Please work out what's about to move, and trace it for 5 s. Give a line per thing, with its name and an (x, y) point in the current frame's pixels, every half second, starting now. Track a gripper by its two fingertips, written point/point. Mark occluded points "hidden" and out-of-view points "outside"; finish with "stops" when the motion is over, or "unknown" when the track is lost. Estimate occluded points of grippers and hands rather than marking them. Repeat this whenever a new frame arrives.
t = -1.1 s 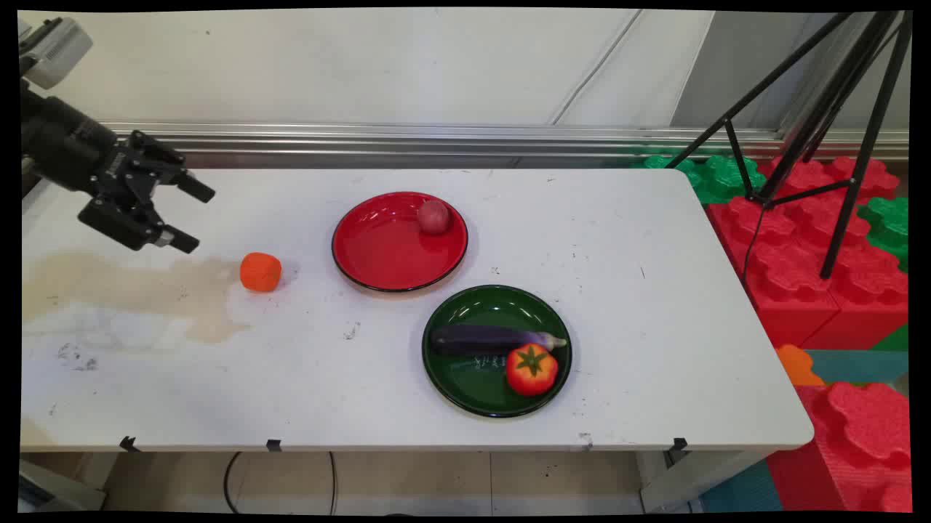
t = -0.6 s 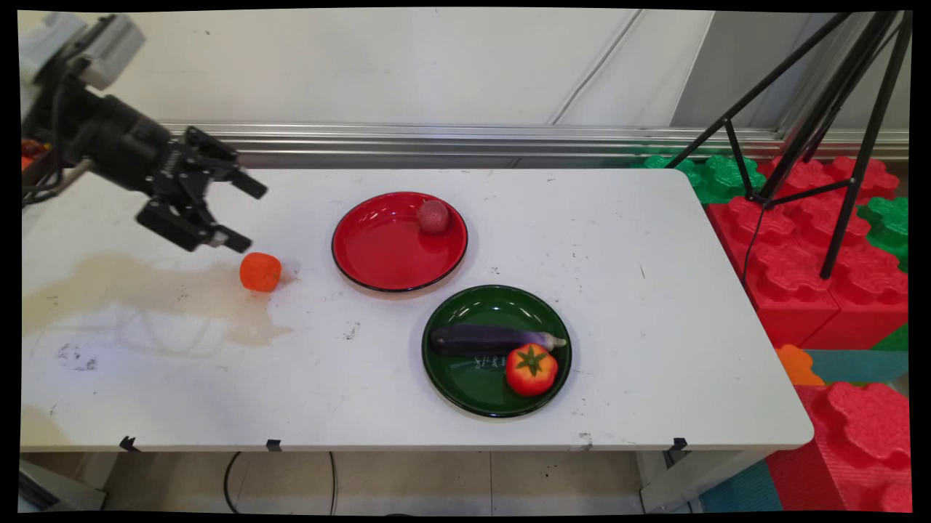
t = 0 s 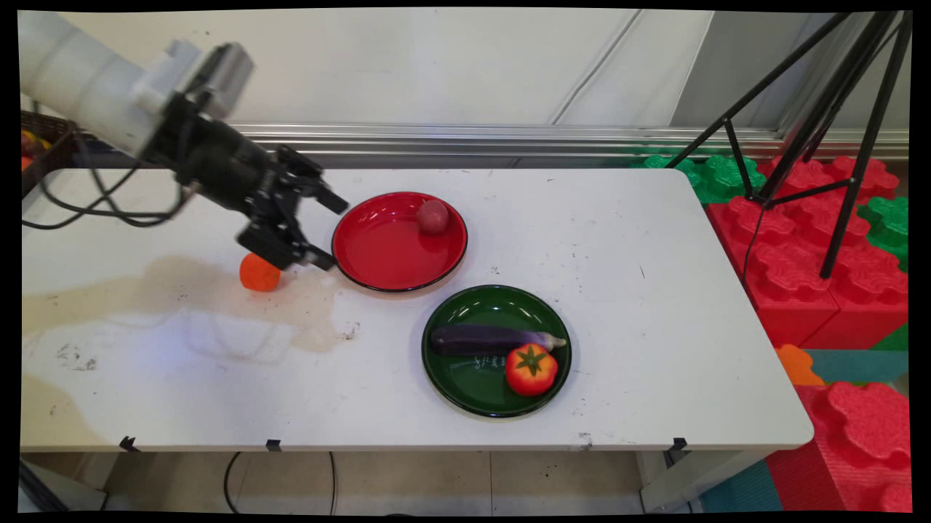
purple eggplant: (495, 340) (495, 340) (495, 340) (495, 340) (495, 340) (495, 340) (496, 339) (497, 337) (495, 325) (484, 301) (458, 276)
black robot gripper: (345, 209)/(332, 264) (402, 235)/(392, 291) (439, 257)/(433, 314) (460, 277)/(453, 332) (468, 291)/(460, 345) (473, 305)/(463, 357) (476, 314)/(468, 353) (478, 321)/(473, 347) (476, 311)/(471, 331) (469, 287)/(462, 306) (442, 261)/(435, 283)

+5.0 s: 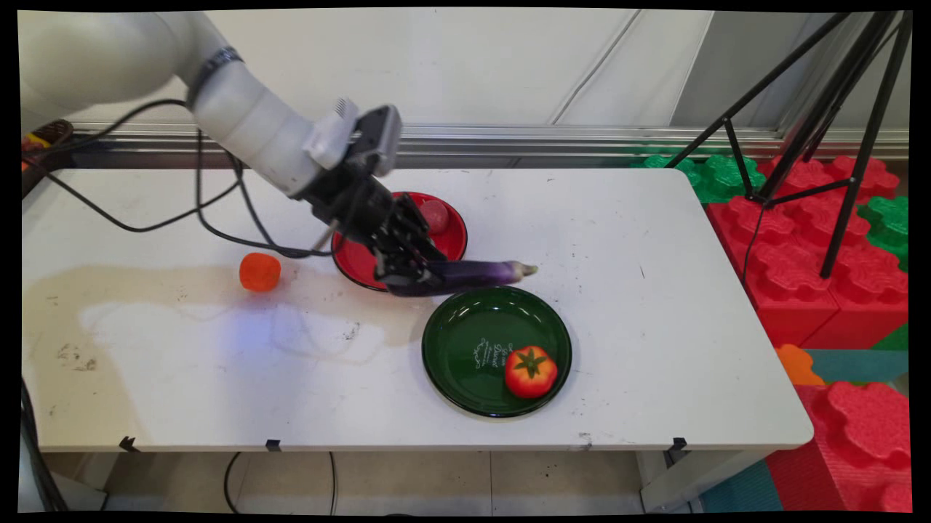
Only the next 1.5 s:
purple eggplant: (458, 276) (418, 265) (379, 270) (341, 283)
black robot gripper: (442, 261)/(435, 283) (403, 248)/(396, 270) (365, 253)/(358, 275) (329, 267)/(320, 289)

